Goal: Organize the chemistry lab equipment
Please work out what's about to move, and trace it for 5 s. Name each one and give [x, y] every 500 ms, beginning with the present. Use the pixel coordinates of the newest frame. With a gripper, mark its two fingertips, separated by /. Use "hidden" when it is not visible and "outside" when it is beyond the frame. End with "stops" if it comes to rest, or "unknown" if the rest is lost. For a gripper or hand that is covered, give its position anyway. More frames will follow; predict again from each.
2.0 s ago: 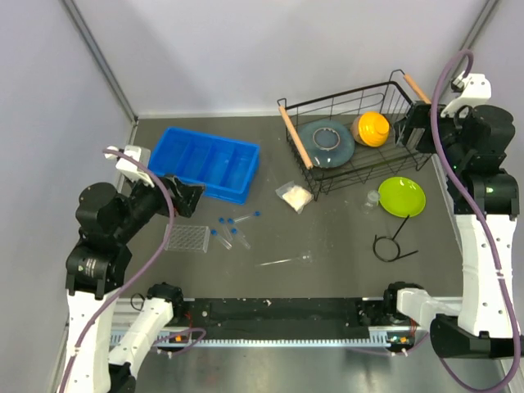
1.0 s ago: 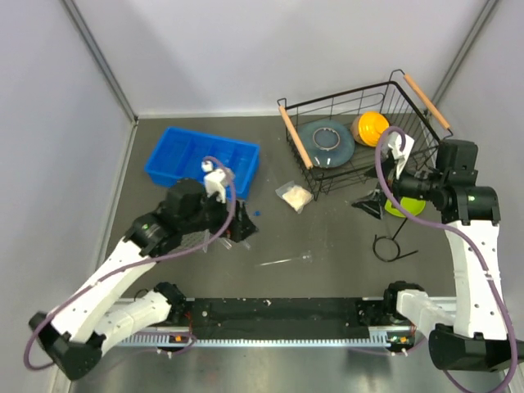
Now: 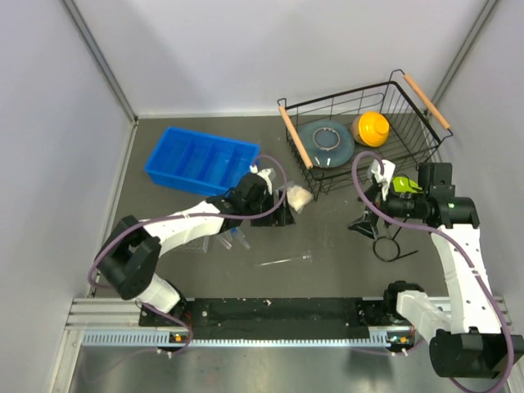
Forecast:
small plastic bag of white material: [296, 196] [296, 196] [296, 196] [287, 192] [262, 179] [238, 167] [228, 162] [231, 167] [232, 172] stops
robot's left gripper: [274, 222]/[294, 221] [281, 208]/[294, 201] [284, 205]/[293, 201] [288, 201]/[288, 201] [273, 210]/[273, 210] [220, 179]/[220, 179] [226, 166]/[226, 166] [209, 166]/[232, 168] [186, 187]/[213, 184] [201, 200]/[224, 200] [206, 200]/[229, 202]
robot's right gripper: [347, 225]/[358, 199] [346, 223]/[359, 198] [346, 223]/[358, 199] [346, 223]/[358, 199] [346, 223]/[359, 199] [346, 225]/[358, 200] [346, 225]/[359, 200] [344, 227]/[355, 201] [350, 217]/[367, 194] [364, 203]/[390, 193] [364, 199]/[386, 191]

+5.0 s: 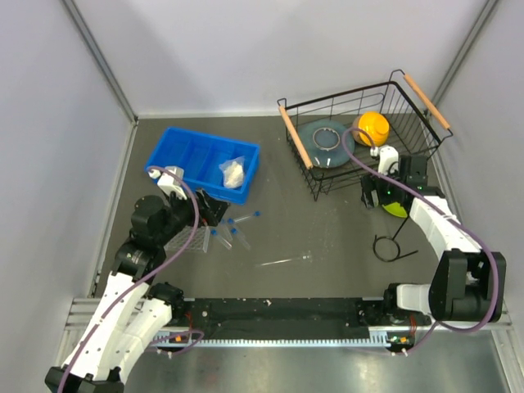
small clear glass bottle: [371, 201] [371, 201] [371, 201] hidden hidden hidden hidden hidden [309, 223] hidden hidden
robot's left gripper: [206, 201]/[228, 202] [209, 200]/[231, 202] [210, 200]/[231, 202] [210, 200]/[231, 202] [214, 201]/[235, 207] [216, 206]/[236, 214] [220, 212]/[239, 222] [237, 221]/[256, 234] [272, 225]/[292, 240] [299, 218]/[322, 232] [302, 220]/[319, 231]
robot's right gripper: [364, 199]/[386, 191] [363, 200]/[383, 193] [363, 204]/[380, 197] [364, 203]/[375, 198] [337, 219]/[344, 210] [309, 231]/[312, 220] [304, 230]/[307, 217] [308, 237]/[312, 210] [338, 214]/[348, 188] [348, 214]/[363, 195] [348, 212]/[362, 193]

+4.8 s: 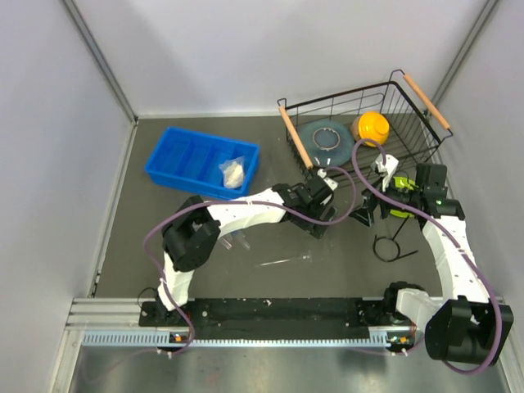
robot's left gripper: [299, 220]/[319, 233] [303, 220]/[315, 228] [294, 220]/[305, 227] [235, 173]/[248, 175] [205, 151]/[217, 151] [210, 162]/[223, 163] [202, 157]/[225, 157] [174, 155]/[204, 154] [199, 187]/[222, 190] [224, 209]/[245, 214] [218, 205]/[241, 210]
robot's right gripper: [348, 212]/[363, 193] [348, 213]/[362, 194] [347, 213]/[362, 194] [347, 213]/[362, 194] [347, 214]/[362, 194] [347, 214]/[362, 194] [348, 215]/[363, 195] [356, 224]/[370, 200] [356, 241]/[365, 214] [356, 247]/[359, 217] [362, 242]/[367, 213]

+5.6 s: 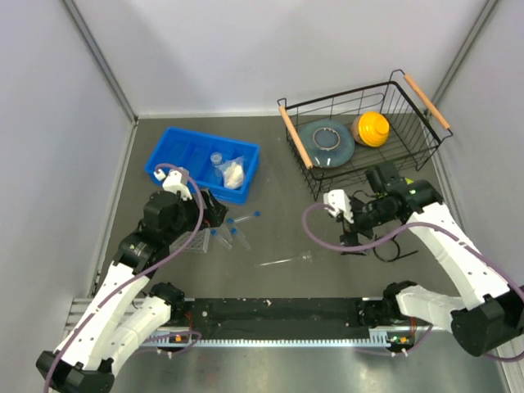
robot's left gripper: [201, 211]/[226, 207] [196, 221]/[220, 211] [199, 230]/[222, 220] [182, 218]/[209, 213] [173, 212]/[200, 206] [166, 214]/[195, 205] [168, 228]/[194, 216] [188, 233]/[209, 221] [196, 231]/[217, 220] [211, 232]/[229, 223] [209, 232]/[228, 223]
robot's right gripper: [341, 252]/[338, 221] [311, 254]/[306, 225] [289, 258]/[286, 230] [273, 231]/[271, 204] [264, 227]/[257, 204] [257, 227]/[253, 206] [260, 227]/[257, 207] [271, 219]/[268, 196] [275, 226]/[271, 203] [306, 254]/[301, 232] [298, 258]/[294, 236]

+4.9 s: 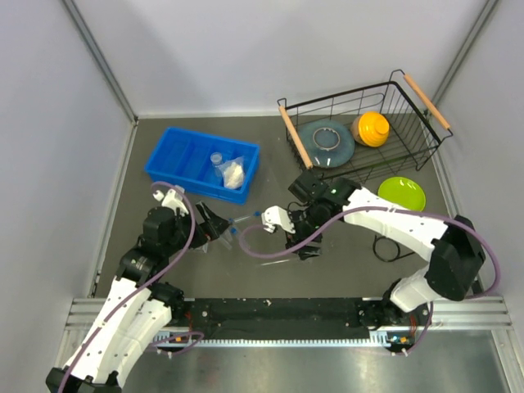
robot's left gripper: [211, 231]/[230, 222] [189, 230]/[211, 219] [188, 233]/[210, 221] [188, 233]/[210, 222] [188, 233]/[210, 222] [190, 233]/[212, 223] [200, 235]/[221, 226] [203, 237]/[224, 228] [205, 239]/[226, 230] [198, 235]/[219, 226] [181, 231]/[202, 220]
robot's right gripper: [301, 258]/[296, 236] [288, 265]/[283, 245] [289, 265]/[286, 248] [290, 265]/[287, 249] [290, 268]/[287, 252] [290, 262]/[287, 245] [291, 258]/[289, 241] [291, 258]/[288, 241] [291, 258]/[289, 241] [291, 259]/[289, 243] [289, 262]/[286, 247]

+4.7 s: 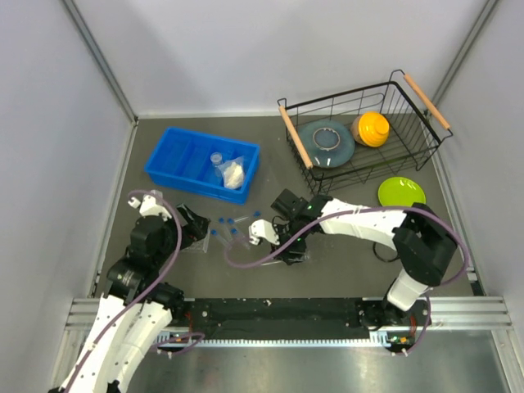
long-stemmed glass thistle funnel: [287, 260] [287, 260] [288, 257] [284, 247] [274, 231] [269, 223] [268, 224] [264, 223] [220, 197] [195, 159] [192, 147]
robot's left gripper: [187, 229]/[208, 220] [181, 231]/[202, 220] [182, 231]/[203, 220] [208, 237]/[223, 226] [233, 226]/[240, 214] [252, 219]/[259, 211] [258, 215]/[261, 212] [258, 210]/[258, 210] [210, 181]/[212, 180] [189, 138]/[190, 138] [188, 135]/[189, 135]
robot's right gripper: [288, 263]/[285, 247] [293, 264]/[290, 252] [291, 258]/[291, 257] [291, 249]/[291, 248] [278, 229]/[278, 229] [271, 228]/[271, 228] [269, 230]/[270, 230] [268, 229]/[268, 228] [281, 224]/[281, 211] [288, 233]/[287, 219] [289, 236]/[288, 223]

